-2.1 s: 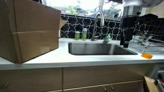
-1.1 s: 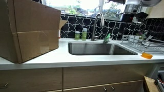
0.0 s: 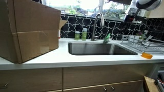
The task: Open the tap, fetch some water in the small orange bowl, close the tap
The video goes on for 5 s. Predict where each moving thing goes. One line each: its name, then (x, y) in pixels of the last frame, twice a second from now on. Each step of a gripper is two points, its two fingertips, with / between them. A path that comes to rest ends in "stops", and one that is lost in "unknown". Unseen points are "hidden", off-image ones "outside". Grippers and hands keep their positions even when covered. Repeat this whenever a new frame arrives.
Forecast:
gripper: (124, 33)/(119, 33) (122, 30)/(117, 31) (120, 28)/(115, 29) (113, 30)/(109, 31) (109, 30)/(105, 31) (106, 31)/(102, 32) (104, 32)/(101, 33) (102, 33)/(100, 33) stops

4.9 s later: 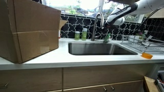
gripper: (102, 33)/(101, 33) (102, 33)/(101, 33) (102, 33)/(101, 33) (102, 33)/(101, 33) (102, 33)/(101, 33) (105, 33)/(103, 33) (110, 28)/(106, 28) (116, 28)/(112, 29) (118, 29)/(113, 29) (119, 31)/(114, 31) (134, 35)/(126, 34)

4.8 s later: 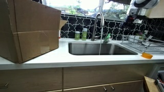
small orange bowl: (147, 56) (147, 56) (147, 56) (147, 56) (147, 56) (147, 56) (147, 56) (147, 56) (147, 55) (141, 50) (135, 45)
gripper: (128, 33)/(121, 33) (140, 38)/(132, 38) (141, 40)/(133, 39) (141, 43)/(134, 43) (146, 49)/(139, 51) (146, 49)/(139, 51) (148, 51)/(141, 53) (149, 53)/(143, 55) (148, 56)/(144, 58) (144, 56)/(144, 56) (137, 50)/(137, 50)

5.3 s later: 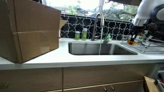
small orange bowl: (132, 42) (122, 35) (120, 36) (113, 38) (108, 38) (106, 39) (104, 39) (103, 39) (103, 39) (104, 40) (105, 41)
gripper: (131, 44)/(131, 44) (121, 36)/(121, 36) (120, 37)/(119, 37) (113, 39)/(113, 39) (108, 40)/(108, 40) (105, 40)/(105, 40) (104, 41)/(104, 41) (103, 40)/(103, 40) (103, 41)/(103, 41) (102, 41)/(102, 42) (105, 42)/(105, 42)

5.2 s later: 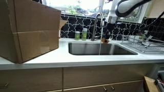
small orange bowl: (105, 41) (106, 43) (107, 45) (109, 51) (111, 55) (111, 56) (109, 56) (107, 55) stops
gripper: (105, 42)/(106, 42) (106, 42)/(106, 42) (107, 46)/(107, 46) (109, 52)/(109, 52) (110, 56)/(110, 56) (111, 57)/(111, 57) (110, 52)/(108, 55) (110, 54)/(108, 57) (110, 51)/(107, 54) (114, 37)/(111, 40) (116, 34)/(113, 37)

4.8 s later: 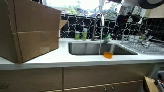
gripper: (116, 34)/(113, 38) (122, 32)/(117, 34) (130, 29)/(124, 31) (129, 29)/(122, 30) (119, 29)/(114, 30) (114, 28)/(110, 30) (112, 30)/(108, 31) (107, 32)/(105, 33) (104, 33)/(102, 34) stops

